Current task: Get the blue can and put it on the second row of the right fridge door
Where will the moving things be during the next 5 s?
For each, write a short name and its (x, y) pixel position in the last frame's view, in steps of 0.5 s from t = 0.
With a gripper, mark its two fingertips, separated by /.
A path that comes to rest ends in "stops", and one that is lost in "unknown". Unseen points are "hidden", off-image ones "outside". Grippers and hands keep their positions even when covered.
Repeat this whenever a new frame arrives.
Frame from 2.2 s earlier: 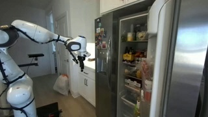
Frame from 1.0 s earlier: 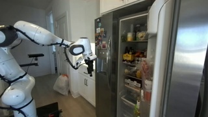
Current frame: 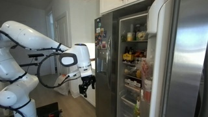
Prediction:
gripper: (86, 97)/(93, 89) (85, 113)/(94, 102) outside outside outside outside outside outside outside outside outside

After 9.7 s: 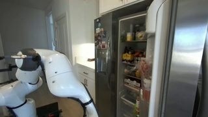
blue and white can: hidden hidden hidden hidden hidden hidden (110, 103) (114, 92) (119, 83) (127, 76) (132, 73)
gripper: outside outside outside outside outside outside/(112, 115) (110, 104)/(110, 97) (115, 91)/(113, 86) (121, 80)/(117, 77) (128, 73)/(124, 71) (135, 68)/(130, 67)

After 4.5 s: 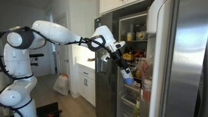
blue and white can: (127, 76) (132, 72) (137, 69) (141, 67) (143, 68) (145, 71) (146, 74) (146, 77) (147, 80) stops
gripper: (129, 73)/(125, 71) (136, 67)/(131, 67) (140, 65)/(135, 65) (143, 62)/(138, 62) (146, 64)/(140, 63) (149, 66)/(143, 65) (149, 73)/(143, 71) (151, 76)/(144, 74) (151, 77)/(144, 74) (149, 75)/(141, 72) (143, 68)/(135, 65)

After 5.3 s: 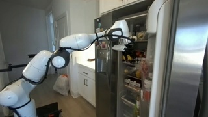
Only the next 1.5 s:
gripper: (135, 62)/(128, 60) (122, 57)/(115, 55) (113, 54)/(106, 52) (113, 54)/(105, 52)

